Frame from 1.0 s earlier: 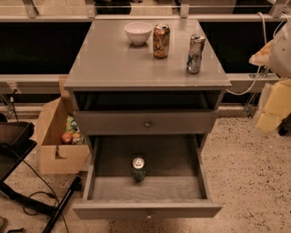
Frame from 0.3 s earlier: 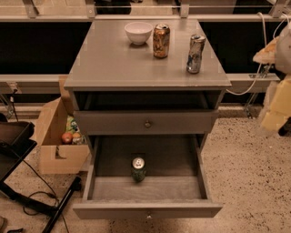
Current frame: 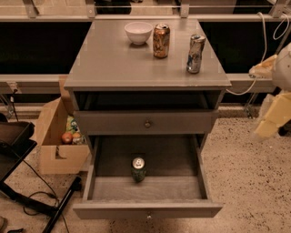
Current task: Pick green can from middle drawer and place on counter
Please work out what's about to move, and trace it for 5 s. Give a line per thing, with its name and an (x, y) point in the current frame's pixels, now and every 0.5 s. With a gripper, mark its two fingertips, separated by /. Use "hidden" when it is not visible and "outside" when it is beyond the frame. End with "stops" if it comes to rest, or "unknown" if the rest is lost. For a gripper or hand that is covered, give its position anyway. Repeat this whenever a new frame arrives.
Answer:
green can: (138, 170) (138, 170) (138, 170) (138, 170) (138, 170) (138, 170) (138, 170) (138, 170) (136, 172) (136, 167) (136, 162)
robot gripper: (253, 139)/(250, 72) (218, 149)/(220, 89) (193, 154)/(201, 101) (182, 160)/(194, 111) (174, 164)/(185, 119) (160, 174)/(168, 134) (148, 183)/(154, 145) (139, 188)/(144, 153) (129, 187)/(135, 162) (128, 178)/(134, 157) (128, 169)/(133, 153)

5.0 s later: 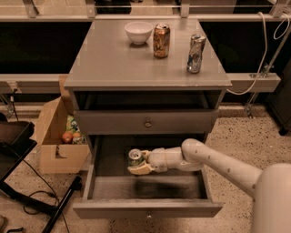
green can: (136, 162) (146, 144) (143, 99) (133, 64) (118, 61) (104, 59) (99, 58) stops
robot gripper: (128, 169)/(133, 153) (138, 151)/(143, 133) (133, 105)/(140, 87) (121, 70)/(130, 54) (107, 67)/(116, 52) (93, 63)/(102, 50) (88, 62)/(97, 49) (88, 62)/(97, 49) (85, 66)/(100, 45) (88, 57)/(111, 30) outside

